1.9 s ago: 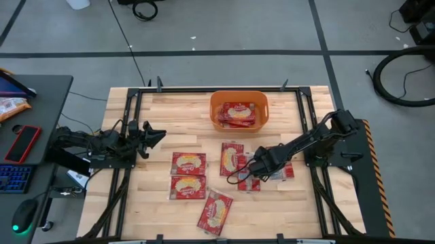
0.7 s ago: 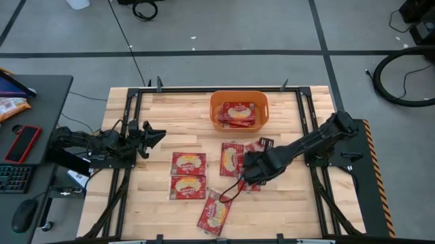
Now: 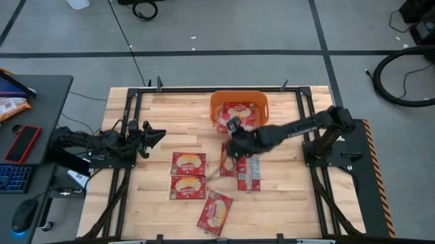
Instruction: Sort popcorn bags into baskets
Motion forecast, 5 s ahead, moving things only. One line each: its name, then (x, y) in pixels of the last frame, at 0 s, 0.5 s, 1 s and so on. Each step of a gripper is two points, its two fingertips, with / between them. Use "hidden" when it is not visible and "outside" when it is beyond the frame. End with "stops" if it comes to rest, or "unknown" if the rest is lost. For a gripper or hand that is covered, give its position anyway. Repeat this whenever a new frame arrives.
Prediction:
red popcorn bag: (236, 123) (239, 114) stops
red popcorn bag: (215, 213) (215, 213) (215, 213) (215, 213) (215, 213) (215, 203) (214, 188) (211, 174) stops
red popcorn bag: (232, 159) (232, 159) (232, 159) (232, 159) (232, 159) (232, 159) (232, 159) (237, 150) stops
red popcorn bag: (188, 188) (188, 188) (188, 188) (188, 188) (188, 188) (186, 187) (183, 185) (178, 182) stops
robot's right gripper: (233, 132)/(233, 132) (241, 117)/(240, 115) (230, 129)/(229, 123) (226, 155)/(225, 148) (224, 183)/(223, 176) (224, 212)/(220, 206) (223, 184)/(222, 178) (214, 172)/(214, 165) (211, 196)/(208, 186) (215, 197)/(212, 186) (217, 189)/(216, 183)

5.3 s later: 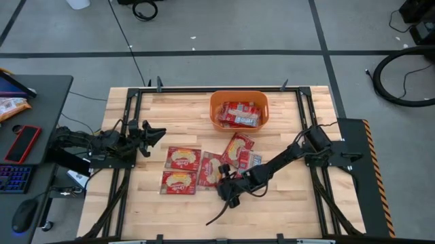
red popcorn bag: (211, 171) (213, 169) (217, 165) (229, 159) (236, 155) (236, 154) (236, 154) (235, 151) (233, 138) (235, 115) (240, 110)
red popcorn bag: (237, 150) (238, 150) (241, 149) (246, 148) (249, 147) stops
robot's right gripper: (216, 186)/(216, 186) (212, 179)/(212, 178) (219, 170)/(219, 170) (244, 166)/(244, 166) (250, 169)/(248, 164) (243, 173)/(240, 165) (243, 168)/(242, 165) (241, 162)/(241, 162) (237, 139)/(237, 139) (242, 113)/(242, 113) (250, 108)/(251, 107)

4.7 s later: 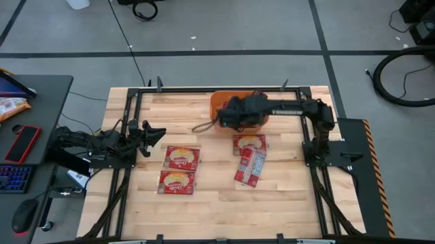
red popcorn bag with white label: (250, 167) (250, 167) (250, 167) (250, 167) (250, 167) (250, 167) (250, 164) (248, 157) (239, 134) (241, 111) (242, 108)
robot's right gripper: (247, 108)/(247, 107) (241, 111)/(242, 110) (229, 122)/(230, 119) (234, 160)/(232, 155) (257, 170)/(252, 163) (253, 167)/(247, 162) (252, 166)/(251, 164) (246, 162)/(246, 162) (240, 134)/(240, 134) (242, 105)/(242, 104) (241, 103)/(242, 101)

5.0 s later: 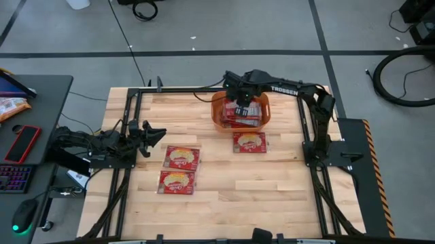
red popcorn bag: (250, 142) (250, 142) (250, 142) (250, 142) (250, 142) (250, 142) (249, 142) (241, 127) (243, 108) (247, 106) (248, 105)
robot's right gripper: (241, 103)/(242, 101) (236, 118)/(236, 115) (237, 144)/(237, 140) (244, 155)/(243, 149) (250, 153)/(249, 144) (251, 150)/(251, 149) (250, 147)/(250, 147) (242, 132)/(242, 132) (242, 112)/(242, 111) (246, 112)/(247, 108) (221, 131)/(222, 126)

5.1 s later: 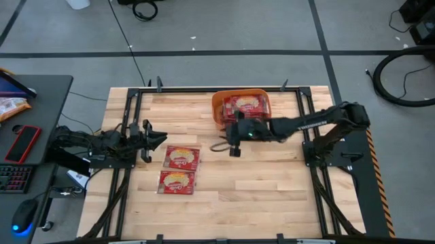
red popcorn bag: (181, 158) (181, 158) (181, 158) (181, 158) (181, 158) (181, 158) (192, 153) (202, 148) (220, 145) (235, 119) (241, 104)
robot's left gripper: (168, 134)/(168, 136) (167, 136)/(167, 138) (179, 150)/(179, 153) (182, 163)/(182, 166) (185, 164)/(185, 174) (183, 165)/(183, 172) (182, 167)/(182, 167) (191, 155)/(191, 155) (217, 147)/(217, 147) (236, 124)/(236, 124) (237, 104)/(237, 104)
robot's right gripper: (220, 135)/(221, 129) (224, 151)/(225, 145) (224, 148)/(226, 142) (224, 136)/(226, 130) (223, 136)/(225, 130) (223, 136)/(225, 131) (223, 137)/(224, 132) (222, 144)/(224, 139) (234, 150)/(237, 146) (240, 149)/(243, 144) (246, 143)/(250, 139)

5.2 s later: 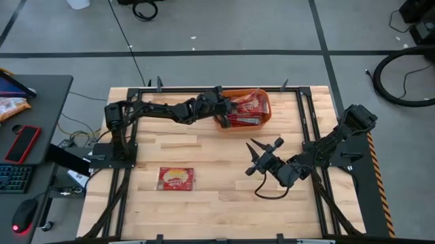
red popcorn bag: (241, 102) (236, 106) (233, 106) stops
red popcorn bag: (175, 179) (175, 179) (175, 179) (175, 179) (175, 179) (176, 178) (176, 176) (177, 164) (195, 135) (223, 116) (239, 107)
robot's left gripper: (237, 104)/(237, 104) (237, 106)/(239, 112) (206, 164)/(204, 169) (183, 178)/(182, 186) (179, 181)/(179, 191) (177, 183)/(176, 193) (178, 186)/(178, 186) (177, 170)/(177, 170) (194, 137)/(194, 137) (217, 116)/(217, 116) (231, 109)/(231, 109)
robot's right gripper: (247, 142)/(251, 139) (247, 143)/(251, 139) (246, 142)/(250, 138) (237, 132)/(240, 127) (230, 126)/(233, 122) (229, 126)/(232, 121) (229, 126)/(231, 122) (228, 131)/(230, 127) (230, 152)/(232, 148) (238, 168)/(240, 164) (240, 172)/(241, 168)

